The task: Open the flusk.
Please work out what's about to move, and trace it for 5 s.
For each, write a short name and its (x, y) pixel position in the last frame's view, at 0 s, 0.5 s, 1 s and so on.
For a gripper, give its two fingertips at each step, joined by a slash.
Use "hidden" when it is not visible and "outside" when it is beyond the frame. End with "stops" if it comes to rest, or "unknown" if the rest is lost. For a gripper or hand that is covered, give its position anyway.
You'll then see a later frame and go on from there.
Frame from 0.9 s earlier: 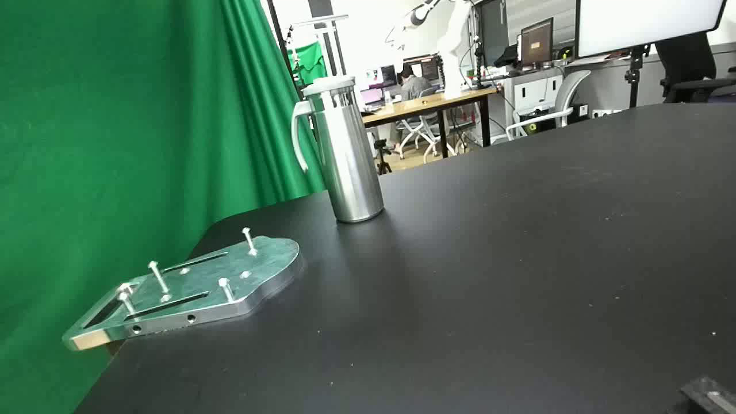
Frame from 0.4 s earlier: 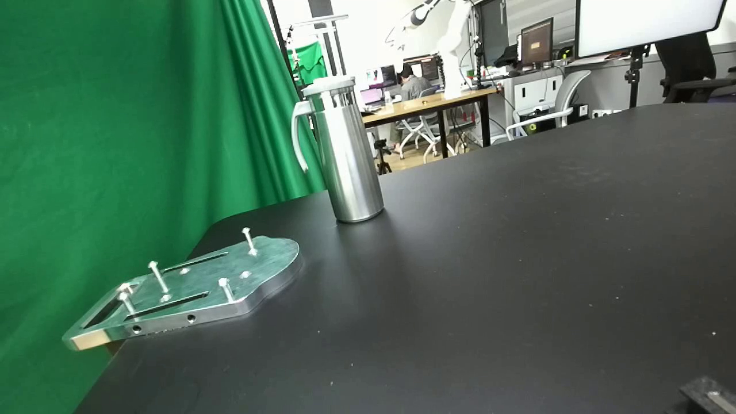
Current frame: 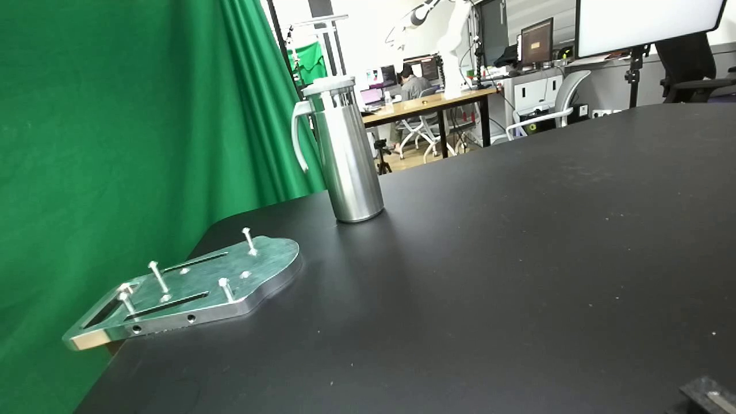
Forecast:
black robot gripper: outside outside (408, 14)/(431, 13) (380, 30)/(396, 29) (352, 45)/(360, 45) (334, 59)/(340, 59) (323, 72)/(329, 71) (316, 81)/(322, 80) (314, 85)/(319, 84) (313, 83)/(318, 82) (326, 48)/(332, 46)

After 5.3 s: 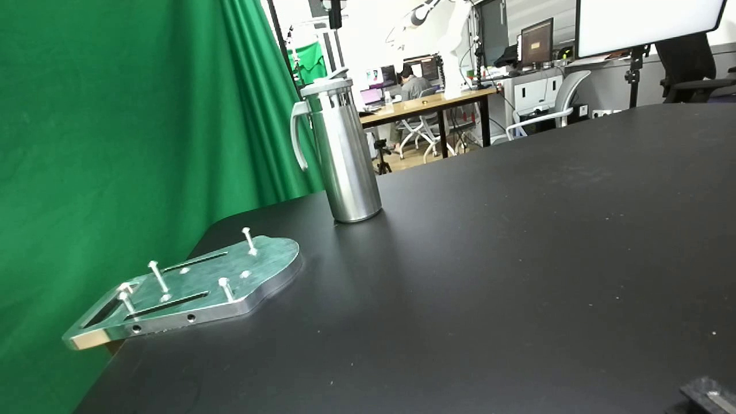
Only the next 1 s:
black robot gripper: (333, 29)/(339, 28) (336, 20)/(368, 18) (339, 10)/(397, 9)

